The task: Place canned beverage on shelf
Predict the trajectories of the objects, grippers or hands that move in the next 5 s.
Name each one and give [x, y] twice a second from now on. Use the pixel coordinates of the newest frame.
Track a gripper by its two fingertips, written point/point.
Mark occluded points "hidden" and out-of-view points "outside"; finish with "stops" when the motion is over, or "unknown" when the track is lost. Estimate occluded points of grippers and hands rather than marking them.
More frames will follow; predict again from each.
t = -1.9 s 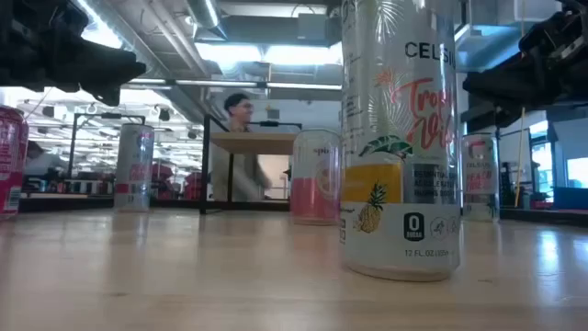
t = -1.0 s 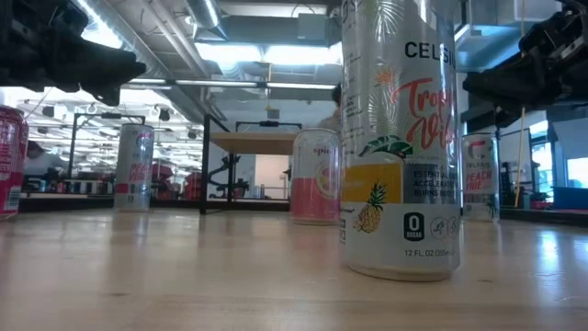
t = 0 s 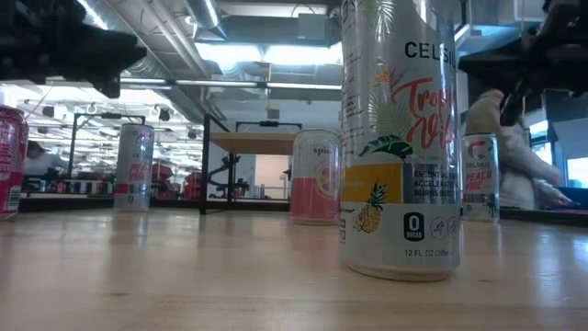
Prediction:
pink and white Spindrift can: [317, 177] [317, 177] [317, 177] [317, 177] [317, 177] [314, 176] [313, 178] [277, 194] [231, 196] [223, 196] [224, 196]
robot's left gripper: [146, 49]/[138, 40] [147, 17]/[143, 3] outside [189, 11]/outside [189, 7]/outside [189, 8]/outside [189, 9]/outside [189, 8]/outside [201, 29]/[201, 16] [222, 78]/[228, 69] [221, 154]/[243, 147]
robot's right gripper: [462, 60]/[461, 63] [462, 50]/[461, 53] [431, 14]/[431, 17] [360, 26]/[367, 57] [311, 78]/[331, 100] [302, 126]/[322, 139] [298, 157]/[318, 161] [301, 171]/[318, 174] [295, 146]/[310, 153] [334, 113]/[344, 117] [378, 146]/[381, 140]

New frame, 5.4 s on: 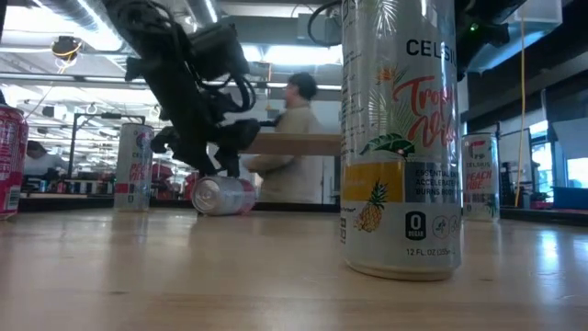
pink and white Spindrift can: [224, 196] [226, 196] [230, 196] [242, 197] [255, 198] [254, 198] [254, 197] [254, 197] [254, 197] [270, 162] [299, 120]
robot's left gripper: [218, 178]/[238, 178] [225, 190]/[245, 187] [215, 143]/[228, 123] [208, 181]/[215, 174] [207, 187]/[212, 181] [207, 188]/[212, 183] [207, 186]/[211, 180] [208, 178]/[213, 171] [210, 177]/[213, 170] [195, 86]/[196, 57] outside
robot's right gripper: [380, 149]/[382, 144] [390, 155]/[389, 149] [374, 137]/[368, 143] [288, 108]/[278, 125] [271, 179]/[263, 179] [266, 172]/[261, 174] [272, 203]/[267, 202] [286, 217]/[272, 218] [258, 200]/[250, 202] [271, 152]/[269, 159] [304, 96]/[305, 110]

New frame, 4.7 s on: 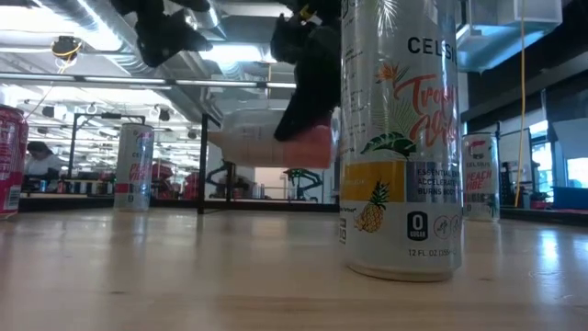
pink and white Spindrift can: [280, 139] [311, 108] [311, 59] [310, 19] [308, 10] [309, 3] [303, 2] [296, 2] [289, 3] [283, 4] [270, 5]
robot's left gripper: [210, 42]/[206, 5] outside [241, 4]/outside [224, 6]/outside [248, 0]/outside outside outside outside outside [273, 1]/outside outside
robot's right gripper: [281, 126]/[282, 138] [313, 97]/[313, 110] [296, 47]/[299, 61] [309, 12]/[320, 26] outside/[304, 6] outside outside outside outside outside outside

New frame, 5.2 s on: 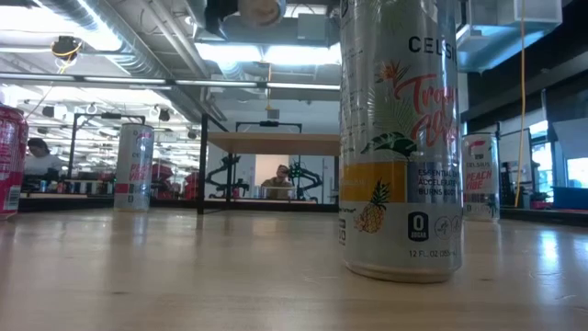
pink and white Spindrift can: [262, 6] [266, 12] [267, 12] [285, 16] [319, 27] hidden hidden hidden hidden hidden hidden
robot's left gripper: outside [287, 15]/outside [289, 1]/outside [288, 5]/outside [277, 16]/outside [275, 23]/outside [274, 24]/outside [275, 23]/outside [277, 18]/outside [276, 6]/outside outside
robot's right gripper: outside outside outside outside outside/[324, 18] [361, 61]/[372, 70] [373, 93]/[388, 101] [372, 95]/[389, 105] [374, 71]/[390, 81] [364, 7]/[373, 27] outside

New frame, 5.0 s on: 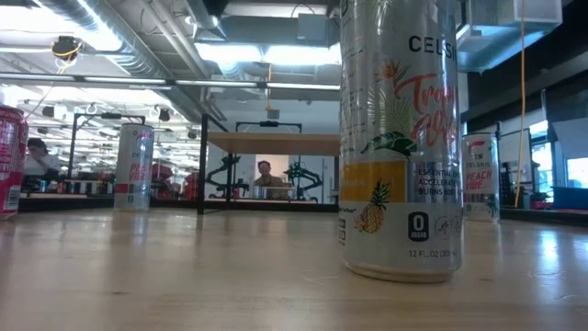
robot's left gripper: outside outside [250, 15]/outside [250, 11]/outside [249, 9]/outside [250, 9]/outside [250, 9]/outside [248, 10]/outside [244, 12]/outside outside outside
robot's right gripper: outside outside outside outside outside outside outside outside outside outside/[562, 76] [434, 14]/[436, 31]

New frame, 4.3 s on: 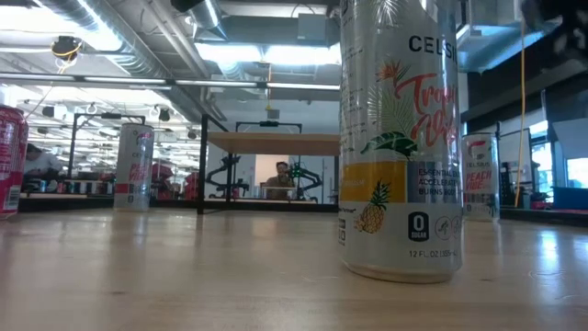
robot's left gripper: outside outside outside [241, 44]/[235, 4] [242, 41]/outside [234, 25]/outside [233, 26]/outside [232, 26]/outside [233, 26]/outside [226, 5]/outside [228, 3]/outside
robot's right gripper: outside [482, 23]/[476, 42] [404, 40]/[411, 53] [404, 131]/[395, 136] [397, 160]/[387, 162] [400, 86]/[392, 104] [404, 109]/[407, 131] [392, 119]/[392, 140] [385, 154]/[386, 161] [373, 61]/[374, 77] [393, 59]/[391, 71]

